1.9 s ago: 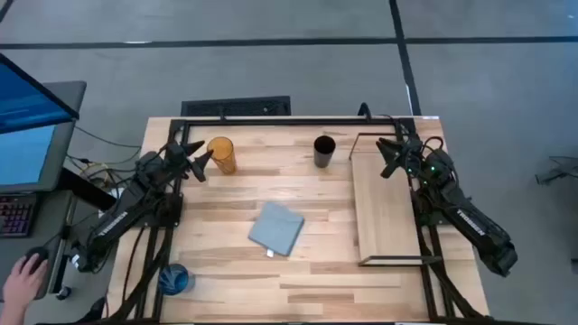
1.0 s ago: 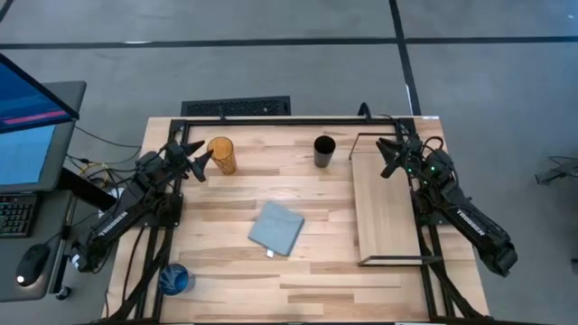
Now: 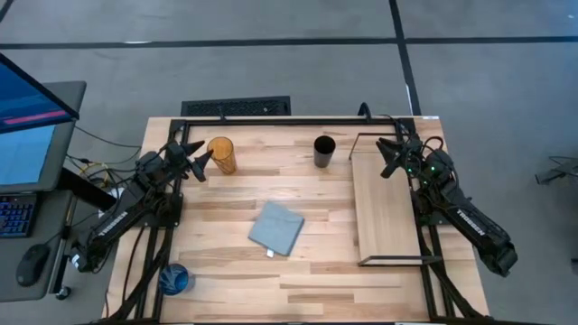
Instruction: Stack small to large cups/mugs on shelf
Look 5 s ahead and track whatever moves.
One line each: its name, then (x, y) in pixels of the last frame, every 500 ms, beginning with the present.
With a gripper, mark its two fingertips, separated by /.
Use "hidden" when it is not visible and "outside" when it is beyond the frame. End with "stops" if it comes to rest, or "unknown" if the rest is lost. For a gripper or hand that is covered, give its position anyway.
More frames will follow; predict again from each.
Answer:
robot's left gripper: (206, 143)/(214, 151) (206, 143)/(214, 151) (206, 143)/(214, 151) (206, 143)/(214, 151) (206, 143)/(214, 151) (206, 143)/(214, 151) (201, 134)/(209, 142) (189, 122)/(199, 130) (194, 108)/(205, 117) (200, 108)/(211, 116) (213, 131)/(221, 140)
robot's right gripper: (376, 142)/(379, 138) (376, 142)/(379, 138) (376, 142)/(379, 138) (376, 142)/(379, 138) (376, 142)/(379, 138) (376, 142)/(379, 138) (376, 142)/(379, 138) (376, 142)/(380, 138) (380, 137)/(383, 134) (405, 130)/(410, 126) (422, 139)/(428, 136)

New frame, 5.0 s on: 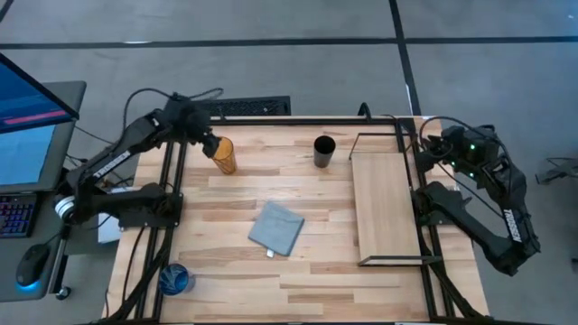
amber plastic cup: (222, 155) (222, 155) (222, 155) (223, 151) (244, 126) (275, 110) (307, 127) (333, 159) (344, 175) (329, 185) (323, 192)
robot's left gripper: (213, 131)/(221, 140) (209, 133)/(217, 143) (210, 140)/(217, 149) (218, 146)/(218, 147) (234, 108)/(234, 108) (263, 88)/(263, 88) (303, 113)/(303, 113) (334, 149)/(334, 149) (343, 163)/(343, 163) (326, 173)/(326, 173) (323, 182)/(323, 182)

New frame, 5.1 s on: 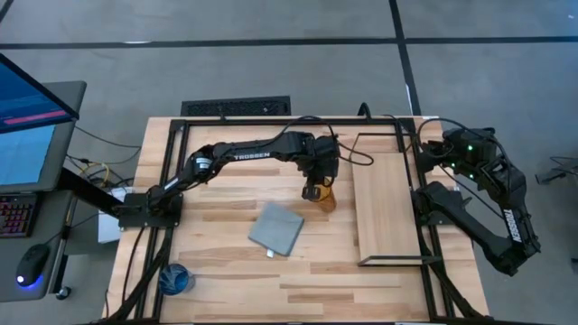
amber plastic cup: (322, 193) (323, 194) (324, 194) (327, 194) (331, 196) stops
robot's left gripper: (324, 182)/(324, 183) (324, 182)/(324, 183) (325, 181)/(324, 184) (326, 178)/(324, 186) (328, 178)/(326, 188) (335, 180)/(332, 190) (343, 161)/(341, 172) (312, 97)/(313, 109) (256, 84)/(258, 97) (230, 102)/(236, 112) (227, 118)/(233, 126)
robot's right gripper: (422, 144)/(428, 142) (422, 144)/(428, 142) (422, 144)/(428, 142) (422, 144)/(428, 142) (422, 144)/(428, 142) (422, 143)/(428, 141) (422, 143)/(428, 141) (414, 141)/(419, 139) (395, 137)/(398, 135) (376, 143)/(377, 139) (356, 172)/(357, 166)

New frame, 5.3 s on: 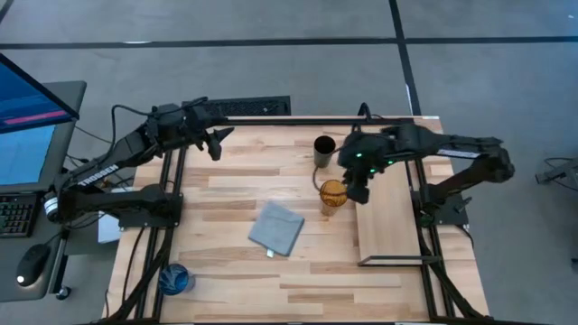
robot's left gripper: (227, 118)/(233, 127) (227, 121)/(232, 130) (229, 122)/(235, 132) (238, 124)/(243, 133) stops
robot's right gripper: (343, 182)/(344, 176) (333, 177)/(335, 171) (330, 174)/(335, 162) (331, 177)/(337, 165) (329, 182)/(335, 172) (328, 182)/(335, 172) (329, 182)/(336, 172) (337, 188)/(344, 177) stops

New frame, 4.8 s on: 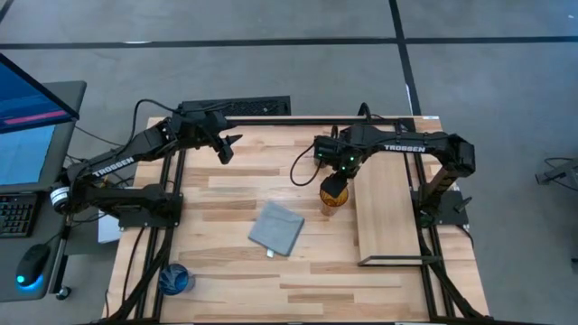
amber plastic cup: (332, 197) (332, 197) (332, 196) (336, 190) (347, 177) (363, 145) (377, 167) (386, 167) stops
robot's right gripper: (337, 187)/(343, 180) (337, 185)/(340, 181) (337, 184)/(339, 181) (344, 183)/(345, 183) (354, 164)/(354, 164) (378, 138)/(378, 138) (389, 159)/(390, 159) (401, 158)/(402, 158) (400, 160)/(400, 159) (402, 156)/(403, 156) (402, 154)/(404, 152)

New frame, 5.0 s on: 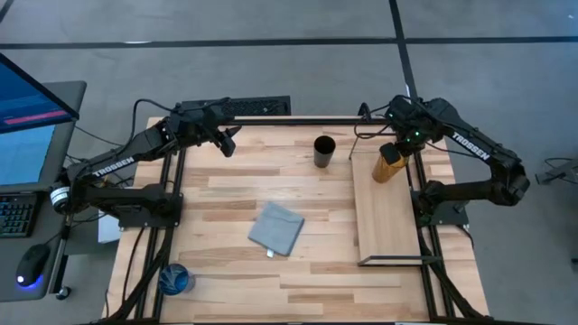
robot's right gripper: (402, 154)/(404, 152) (400, 155)/(404, 153) (400, 155)/(404, 153) (399, 154)/(403, 152) (397, 154)/(402, 152) (391, 151)/(404, 145) (376, 113)/(389, 109) (347, 119)/(358, 112) (328, 127)/(338, 118) (328, 144)/(337, 135) (329, 146)/(339, 138)

